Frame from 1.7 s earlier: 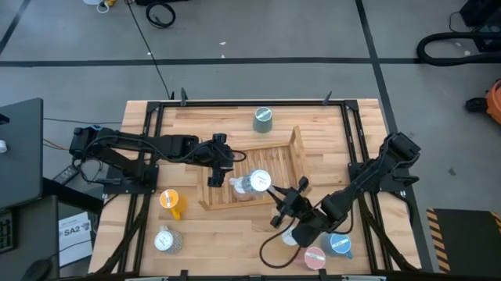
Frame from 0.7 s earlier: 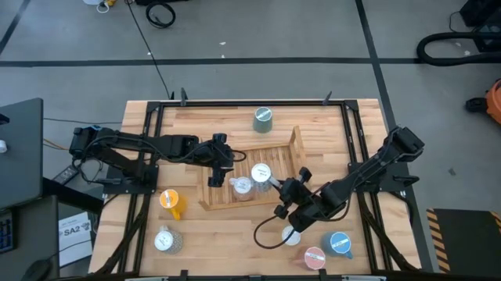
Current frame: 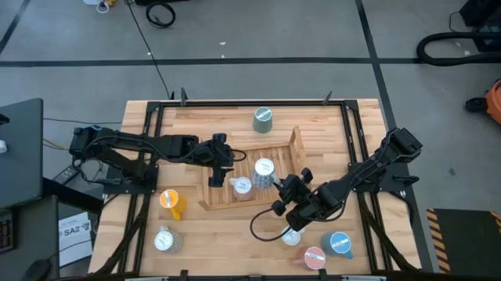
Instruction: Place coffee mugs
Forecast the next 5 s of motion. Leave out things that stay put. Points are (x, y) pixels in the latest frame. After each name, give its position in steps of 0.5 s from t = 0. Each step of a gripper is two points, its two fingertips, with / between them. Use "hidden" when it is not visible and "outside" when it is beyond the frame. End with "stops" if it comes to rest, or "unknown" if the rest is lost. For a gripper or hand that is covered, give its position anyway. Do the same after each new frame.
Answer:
grey patterned mug: (264, 173) (264, 172) (263, 173) (261, 172) (256, 160) (245, 150) (237, 146) (234, 151) (233, 154) (235, 156) (236, 157)
robot's left gripper: (235, 157)/(234, 168) (235, 157)/(234, 168) (235, 157)/(234, 168) (239, 159)/(238, 170) (239, 158)/(238, 170) (228, 149)/(229, 161) (221, 145)/(222, 156) stops
robot's right gripper: (274, 183)/(277, 180) (275, 183)/(277, 180) (272, 183)/(274, 180) (271, 180)/(274, 177) (269, 168)/(272, 165) (255, 154)/(257, 151) (248, 148)/(250, 145) (245, 155)/(247, 152) (247, 159)/(248, 156) stops

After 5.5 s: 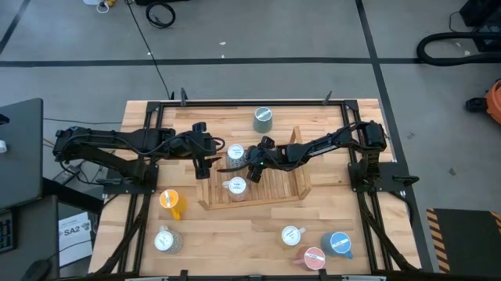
robot's right gripper: (246, 162)/(250, 153) (248, 151)/(253, 141) (254, 133)/(261, 121) (254, 133)/(264, 115) (257, 126)/(266, 112) (261, 98)/(272, 87) (258, 109)/(267, 96) (257, 112)/(266, 100) stops

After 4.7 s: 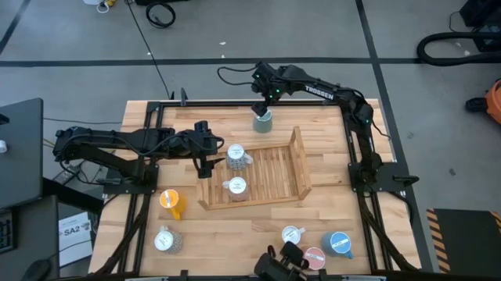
robot's right gripper: (257, 111)/(268, 99) (256, 117)/(268, 104) (258, 120)/(269, 107) (256, 120)/(267, 107) (257, 118)/(268, 105) (259, 123)/(270, 110) stops

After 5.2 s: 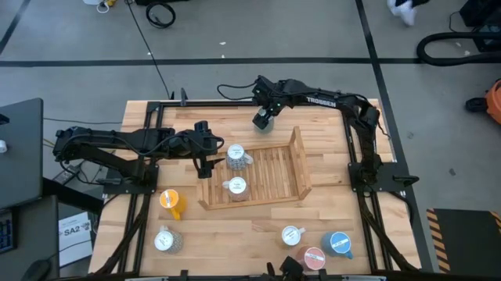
green mug: (264, 121) (260, 131) (258, 142) (258, 146) (258, 151) (259, 155) stops
robot's right gripper: (258, 123)/(268, 111) (254, 136)/(263, 122) (253, 146)/(261, 131) (252, 154)/(259, 138) (253, 155)/(260, 139) (255, 159)/(262, 144) (252, 158)/(260, 143) (251, 159)/(259, 142) (251, 157)/(259, 141) (251, 153)/(258, 135) (258, 156)/(265, 137)

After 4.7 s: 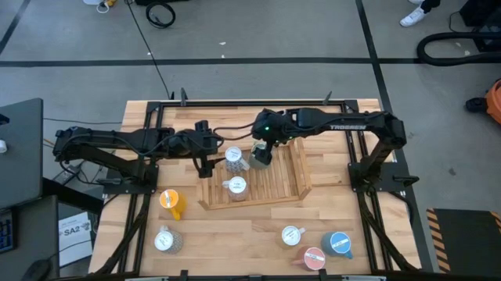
robot's right gripper: (252, 153)/(259, 135) (261, 168)/(266, 148) (277, 218)/(275, 195) (291, 240)/(284, 213) (294, 252)/(285, 224) (293, 251)/(285, 223) (293, 247)/(286, 221) (295, 248)/(287, 224) stops

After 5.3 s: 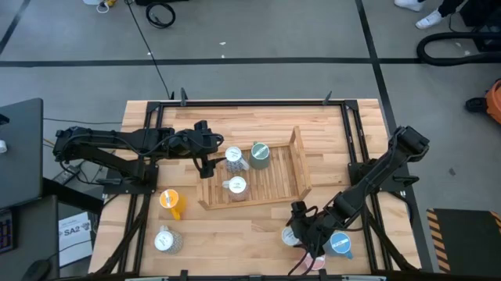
pale yellow and white mug: (290, 237) (287, 237) (285, 237) (283, 235) (281, 233) (277, 227) (269, 216) (264, 208) (260, 198) (263, 190) (263, 180)
robot's right gripper: (294, 247)/(287, 227) (288, 248)/(281, 227) (287, 246)/(281, 226) (287, 246)/(281, 226) (286, 245)/(280, 225) (280, 237)/(276, 218) (270, 224)/(269, 205) (264, 214)/(265, 196) (259, 205)/(262, 187) (261, 196)/(266, 178) (258, 184)/(267, 170)

